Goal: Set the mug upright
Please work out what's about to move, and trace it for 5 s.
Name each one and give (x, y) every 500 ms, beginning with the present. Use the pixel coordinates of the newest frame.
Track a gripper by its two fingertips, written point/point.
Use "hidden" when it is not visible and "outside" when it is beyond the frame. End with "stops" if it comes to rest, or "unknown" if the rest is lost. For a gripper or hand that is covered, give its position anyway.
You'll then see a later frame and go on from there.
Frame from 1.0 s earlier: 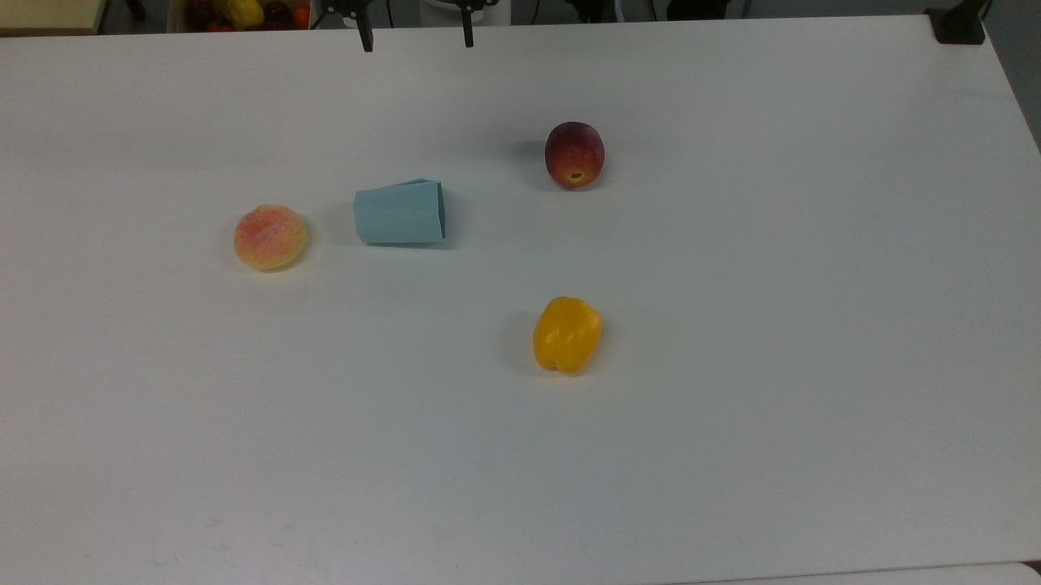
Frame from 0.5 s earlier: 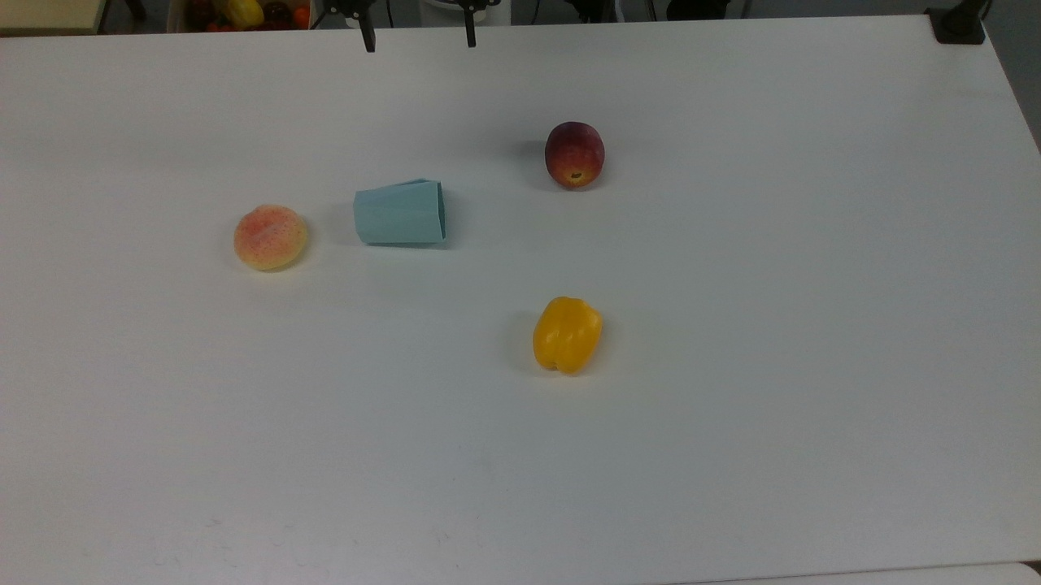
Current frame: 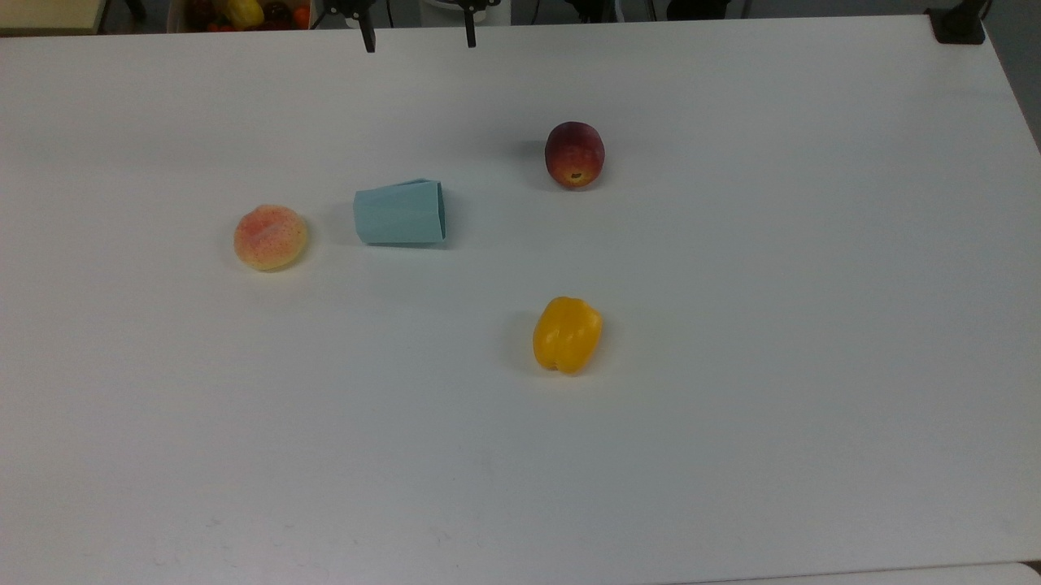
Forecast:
light blue hexagonal mug: (400, 213) (400, 213) (400, 213) (400, 213) (400, 213) (400, 213) (398, 213) (394, 213) (384, 215) (393, 204) (432, 182)
gripper: (376, 46)/(466, 41) (383, 49)/(473, 44) (426, 67)/(513, 64) (438, 97)/(521, 101) (430, 149)/(504, 159) (417, 173)/(482, 190) (383, 182)/(442, 203) (357, 188)/(412, 209) (358, 198)/(381, 207) (364, 195)/(369, 196) (399, 183)/(404, 184)

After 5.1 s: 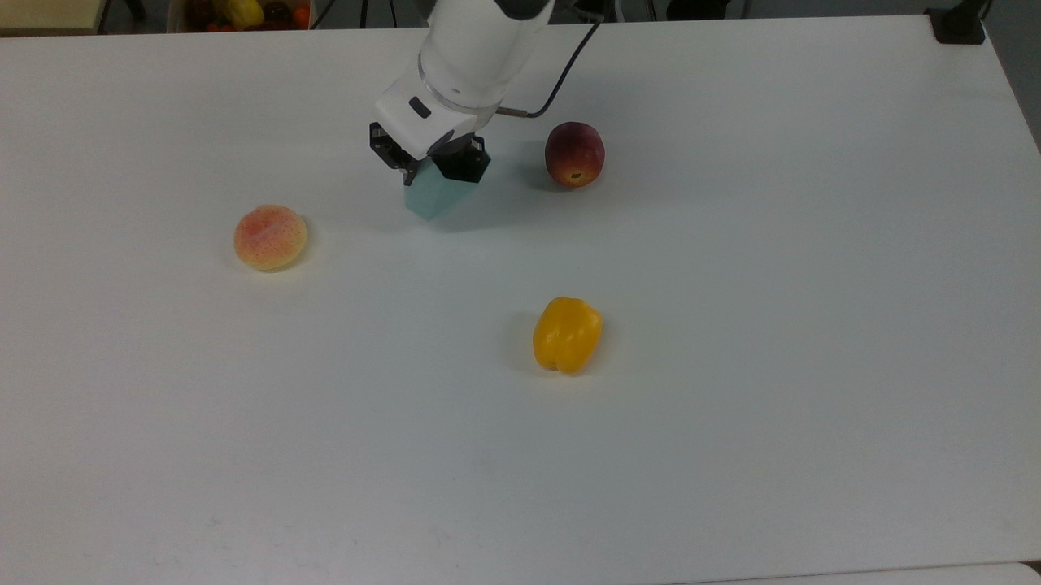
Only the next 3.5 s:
light blue hexagonal mug: (442, 175) (424, 169) (373, 166) (360, 206) (371, 251) (393, 262) stops
gripper: (410, 180)/(415, 180) (393, 185)/(398, 185) (345, 181)/(350, 180) (331, 226)/(335, 225) (353, 273)/(358, 272) (367, 282)/(378, 280) (322, 222)/(400, 215) (386, 3)/(477, 1)

